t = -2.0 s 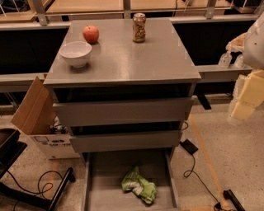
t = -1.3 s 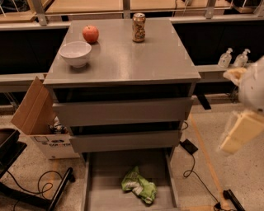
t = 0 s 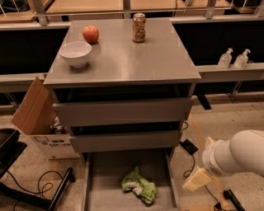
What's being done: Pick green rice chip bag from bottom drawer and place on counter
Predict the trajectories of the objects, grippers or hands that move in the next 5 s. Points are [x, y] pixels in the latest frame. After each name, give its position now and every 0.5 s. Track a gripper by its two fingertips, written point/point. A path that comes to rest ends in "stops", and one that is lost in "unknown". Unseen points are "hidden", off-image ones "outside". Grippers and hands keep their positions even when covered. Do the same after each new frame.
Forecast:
robot gripper: [184, 188]/[207, 139] [176, 189]/[198, 143] [168, 189]/[188, 147] [159, 189]/[176, 150] [154, 193]/[170, 158] [152, 194]/[168, 159] [147, 199]/[161, 165] [142, 199]/[154, 168] [136, 199]/[147, 171] [133, 197]/[141, 174] [132, 194]/[139, 177]

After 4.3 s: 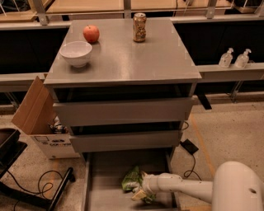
robot gripper: [133, 199]/[142, 173] [132, 195]/[140, 176] [132, 192]/[137, 180] [132, 192]/[137, 180] [132, 192]/[137, 180] [132, 192]/[137, 180] [132, 192]/[137, 180] [132, 192]/[137, 180] [132, 192]/[137, 180] [132, 192]/[137, 180] [131, 194]/[138, 179]

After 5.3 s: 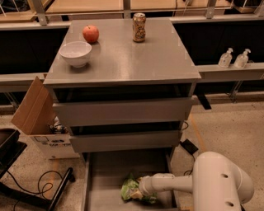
green rice chip bag: [138, 191] [138, 191] [138, 191] [138, 191] [138, 190] [137, 189] [141, 183] [150, 172] [158, 164] [163, 158] [165, 156]
robot gripper: [130, 196]/[138, 179] [130, 203]/[143, 173] [131, 204]/[143, 174] [132, 197]/[140, 179] [133, 193]/[138, 180] [133, 190]/[138, 179] [137, 184]/[141, 174] [145, 173]/[150, 162] [154, 164]/[160, 154] [160, 158]/[166, 148] [161, 155]/[168, 145]

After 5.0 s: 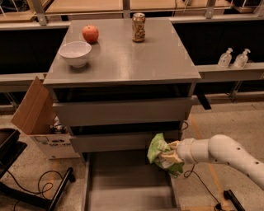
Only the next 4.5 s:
green rice chip bag: [165, 156] [171, 144] [180, 115] [184, 83] [181, 51] [173, 38] [165, 34] [165, 38] [165, 39] [157, 49]
robot gripper: [161, 155]/[168, 145] [168, 144]/[176, 132] [176, 113]/[186, 101] [179, 79]/[191, 67] [174, 47]/[188, 34] [167, 34]/[180, 20] [160, 31]/[172, 18] [160, 35]/[172, 23] [160, 36]/[172, 24] [155, 48]/[179, 14]

